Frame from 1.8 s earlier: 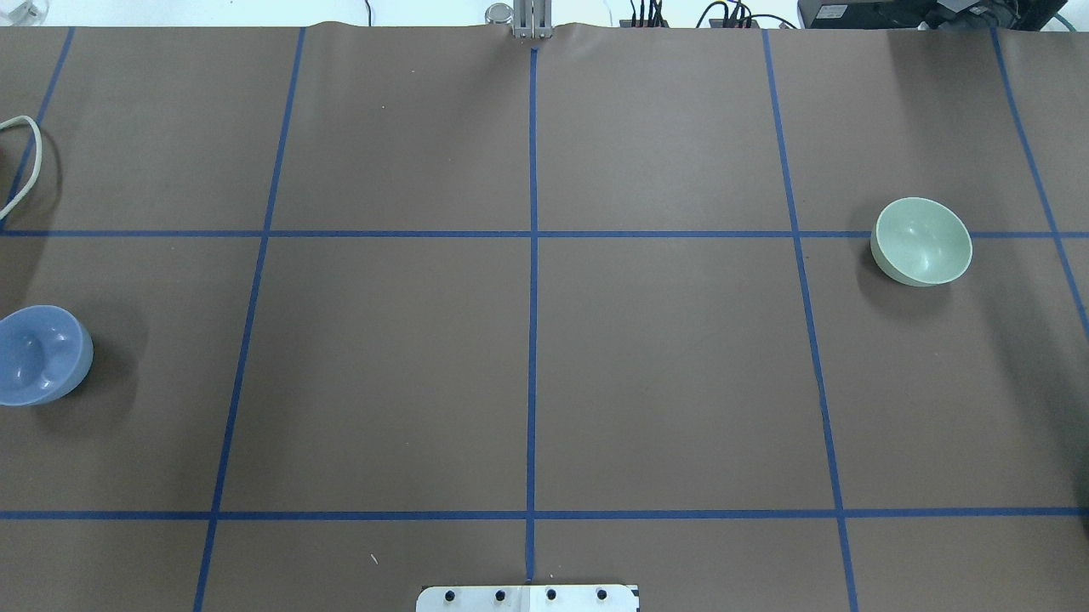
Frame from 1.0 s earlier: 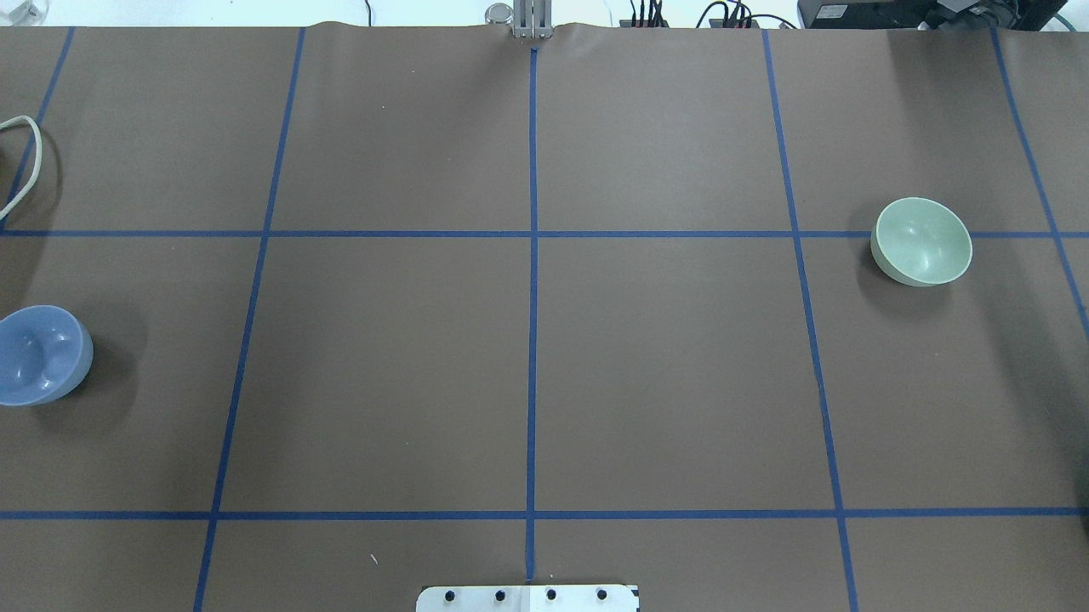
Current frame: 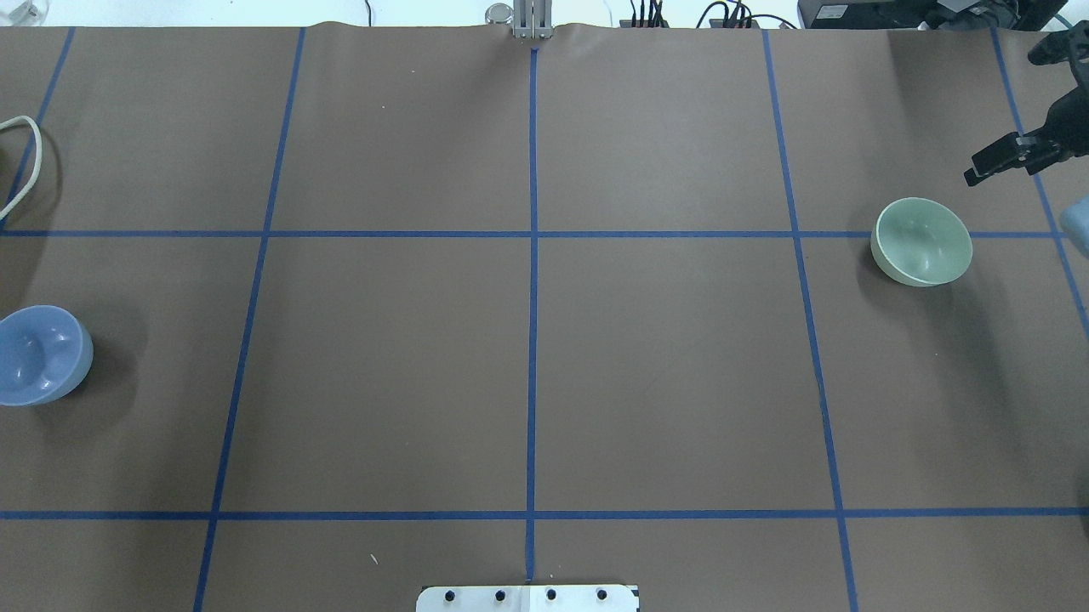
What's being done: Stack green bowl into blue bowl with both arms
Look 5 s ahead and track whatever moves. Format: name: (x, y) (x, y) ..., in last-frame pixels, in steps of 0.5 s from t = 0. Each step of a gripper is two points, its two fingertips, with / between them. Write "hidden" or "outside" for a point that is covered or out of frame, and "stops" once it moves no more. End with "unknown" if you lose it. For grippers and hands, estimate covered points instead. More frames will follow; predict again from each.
robot's left gripper: outside outside outside outside outside outside/(15, 338) outside/(22, 339) outside/(27, 338) (4, 335)/(32, 339) (8, 336)/(30, 339) (19, 338)/(22, 338)
robot's right gripper: (971, 179)/(1027, 168) (961, 184)/(1016, 172) (947, 204)/(1002, 192) (933, 219)/(987, 204) (933, 226)/(987, 211) (936, 234)/(988, 218) (935, 235)/(984, 219) (939, 233)/(970, 223) (945, 229)/(957, 226) (945, 227)/(950, 225) (943, 224)/(948, 223)

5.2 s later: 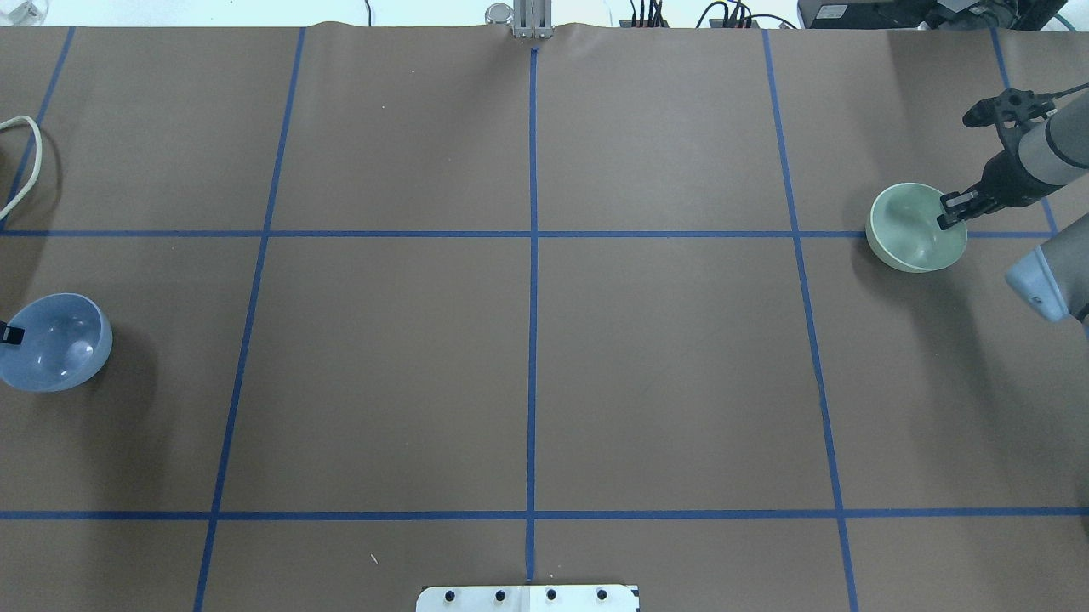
blue bowl: (54, 342) (89, 319) (190, 277) (373, 292) (495, 310) (524, 313) (533, 318) (531, 322) (530, 327) stops
green bowl: (915, 228) (887, 205) (820, 186) (765, 176) (732, 174) (709, 175) (701, 176) (700, 176) (699, 177) (699, 177) (663, 182)
robot's left gripper: (21, 337)/(23, 337) (54, 319)/(56, 319) (145, 272)/(147, 272) (340, 295)/(343, 295) (460, 318)/(463, 318) (485, 317)/(488, 317) (488, 325)/(491, 325) (486, 328)/(489, 328) (484, 334)/(488, 333) (478, 332)/(507, 327) (390, 292)/(445, 287)
robot's right gripper: (942, 223)/(947, 222) (919, 206)/(923, 206) (855, 189)/(858, 189) (791, 188)/(794, 188) (762, 182)/(765, 182) (739, 186)/(743, 186) (737, 187)/(741, 188) (736, 188)/(740, 189) (736, 188)/(740, 189) (736, 188)/(739, 188) (707, 188)/(710, 188)

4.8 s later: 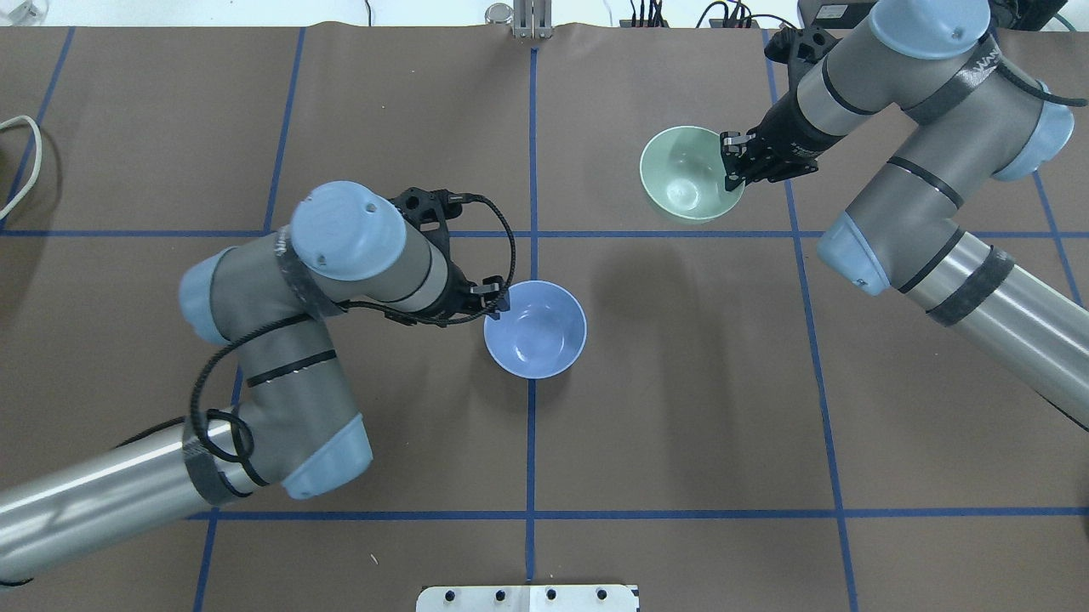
green bowl: (692, 173) (622, 195) (546, 252) (526, 302) (533, 306) (533, 306) (533, 306) (532, 308) stops
robot's left gripper: (447, 317)/(493, 310) (282, 259)/(345, 257) (114, 230)/(176, 236) (44, 223)/(106, 232) outside/(10, 242) outside outside outside outside outside outside
robot's right gripper: (727, 186)/(731, 187) (664, 205)/(668, 206) (592, 267)/(596, 268) (573, 316)/(577, 317) (581, 315)/(585, 316) (584, 314)/(588, 315) (579, 314)/(583, 314) (577, 314)/(581, 314) (581, 317)/(584, 318) stops

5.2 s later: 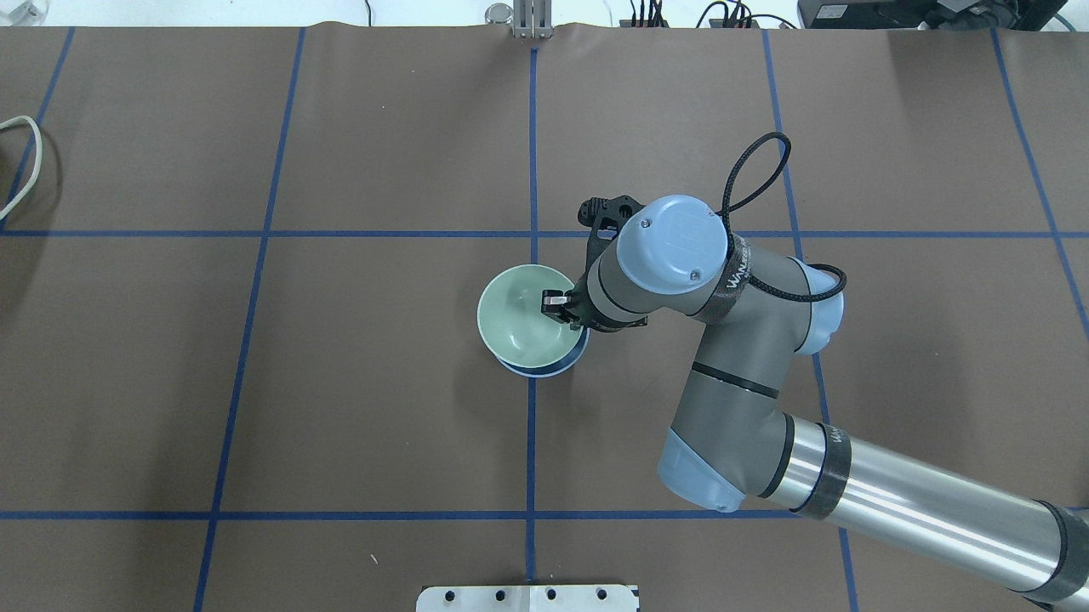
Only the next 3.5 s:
robot's right gripper: (576, 324)/(580, 324) (576, 324)/(580, 325) (568, 322)/(594, 325) (557, 300)/(621, 306) (715, 171)/(779, 171) (922, 112)/(985, 105) (1072, 107)/outside outside

